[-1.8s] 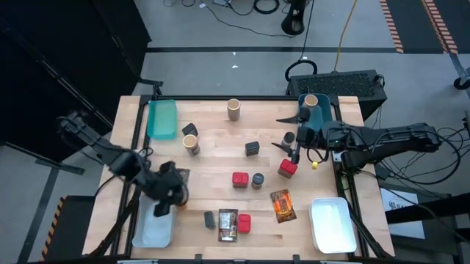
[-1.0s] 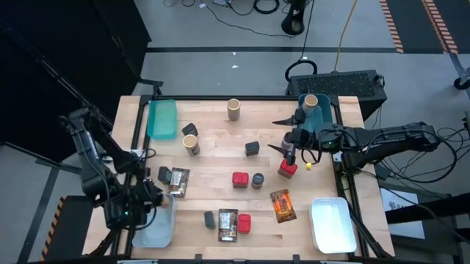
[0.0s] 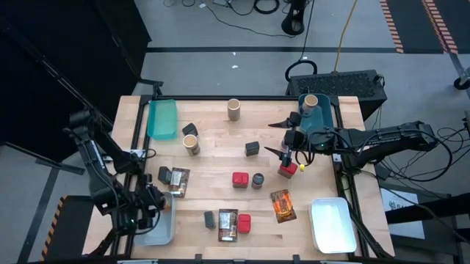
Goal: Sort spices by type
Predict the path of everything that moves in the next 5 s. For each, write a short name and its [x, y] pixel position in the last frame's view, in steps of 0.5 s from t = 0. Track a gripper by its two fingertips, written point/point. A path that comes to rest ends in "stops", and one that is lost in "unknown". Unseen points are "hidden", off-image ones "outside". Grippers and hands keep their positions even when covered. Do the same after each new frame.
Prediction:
robot's left gripper: [164, 196]/[164, 209] [165, 196]/[166, 209] [165, 196]/[166, 208] [168, 187]/[171, 198] [184, 160]/[188, 172] [190, 147]/[194, 159] [188, 137]/[194, 150] [185, 133]/[191, 145] [181, 128]/[188, 140] stops
robot's right gripper: [264, 147]/[268, 127] [264, 147]/[268, 127] [262, 143]/[267, 123] [261, 131]/[267, 110] [264, 136]/[270, 116] [260, 134]/[267, 114] [257, 151]/[260, 131] [247, 172]/[247, 151] [237, 176]/[237, 154] [237, 185]/[238, 164] [237, 187]/[239, 167]

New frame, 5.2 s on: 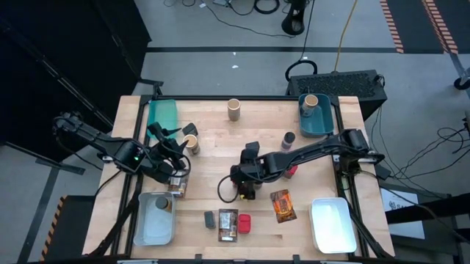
red-lidded spice tin: [240, 180] hidden hidden hidden hidden [278, 169] hidden hidden hidden [321, 210] [320, 209]
robot's left gripper: [182, 129]/[189, 140] [182, 129]/[189, 140] [182, 129]/[189, 140] [182, 129]/[189, 140] [184, 130]/[192, 141] [184, 130]/[192, 141] [184, 128]/[191, 139] [179, 121]/[188, 132] [177, 117]/[187, 126] stops
robot's right gripper: [238, 186]/[239, 166] [238, 187]/[239, 170] [236, 183]/[236, 174] [227, 178]/[227, 168] [244, 189]/[241, 179] [288, 170]/[294, 161] [316, 206]/[325, 202] [329, 217]/[339, 214] [327, 211]/[336, 208] [327, 211]/[336, 207] [306, 200]/[312, 193]

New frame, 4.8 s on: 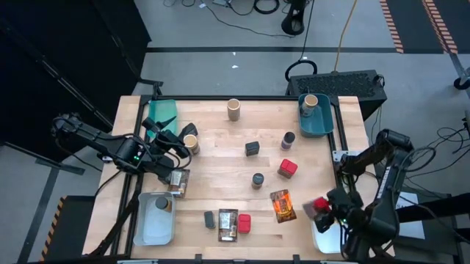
red-lidded spice tin: [316, 208] [325, 210] stops
robot's left gripper: [177, 116]/[187, 126] [178, 117]/[188, 126] [180, 119]/[190, 128] [180, 119]/[190, 128] [180, 119]/[190, 128] [198, 138]/[204, 150] [221, 162]/[222, 176] [235, 169]/[235, 183] [249, 171]/[249, 185] [253, 170]/[254, 184] [254, 169]/[255, 183]
robot's right gripper: [316, 205]/[324, 200] [329, 210]/[335, 201] [330, 214]/[331, 203] [325, 215]/[325, 205] [326, 215]/[327, 201] [311, 198]/[317, 185] [292, 179]/[298, 167] [291, 155]/[298, 144] [289, 148]/[298, 139] stops

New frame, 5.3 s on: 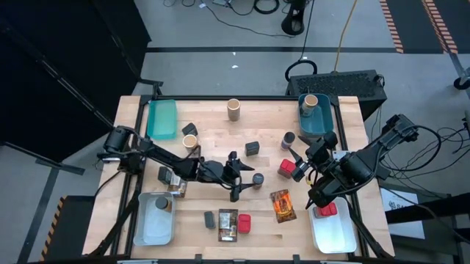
black-lidded jar of brown spice: [258, 181] [258, 181] [258, 181] [258, 181] [258, 181] [258, 181] [258, 181] [258, 181] [258, 180] [221, 190] [179, 209]
robot's left gripper: [255, 170]/[256, 184] [258, 169]/[259, 183] [258, 170]/[259, 184] [267, 170]/[267, 185] [262, 175]/[260, 189] [261, 169]/[262, 183] [261, 173]/[261, 187] [260, 174]/[261, 186] [261, 173]/[261, 185] [222, 175]/[223, 188] [177, 212]/[172, 226]
robot's right gripper: [289, 146]/[298, 137] [289, 146]/[298, 137] [289, 146]/[299, 137] [291, 128]/[300, 119] [275, 131]/[281, 119] [280, 135]/[285, 124] [282, 135]/[287, 124] [282, 135]/[287, 124] [282, 135]/[287, 124] [276, 137]/[282, 127] [270, 139]/[275, 129]

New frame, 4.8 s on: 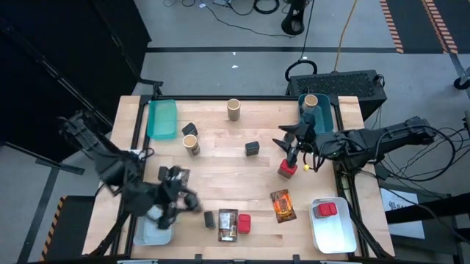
black-lidded jar of brown spice: [192, 202] [159, 219] [157, 219] [158, 216] [159, 213] [156, 210] [150, 205] [150, 204] [151, 203] [152, 201] [152, 199]
robot's left gripper: [195, 197]/[193, 211] [164, 213]/[160, 227] [159, 213]/[158, 227] [160, 211]/[159, 224] [161, 208]/[161, 220] [160, 208]/[159, 220] [153, 199]/[151, 211] [155, 198]/[153, 209] [154, 198]/[154, 210] [154, 195]/[154, 206] [153, 194]/[153, 206]
robot's right gripper: [273, 139]/[279, 128] [263, 141]/[268, 131] [260, 142]/[266, 131] stops

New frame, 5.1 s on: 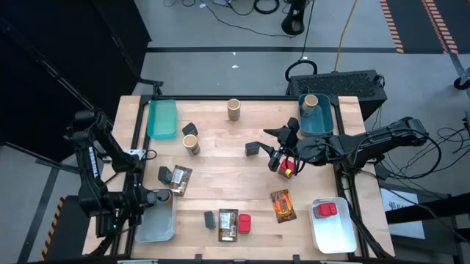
robot's left gripper: [153, 194]/[153, 206] [153, 198]/[152, 212] [150, 197]/[149, 213] [151, 200]/[151, 216] [142, 220]/[141, 226] [145, 218]/[145, 219] [145, 213]/[145, 213] [145, 206]/[145, 206] [144, 206]/[144, 206] [160, 201]/[160, 201] [184, 182]/[184, 182]

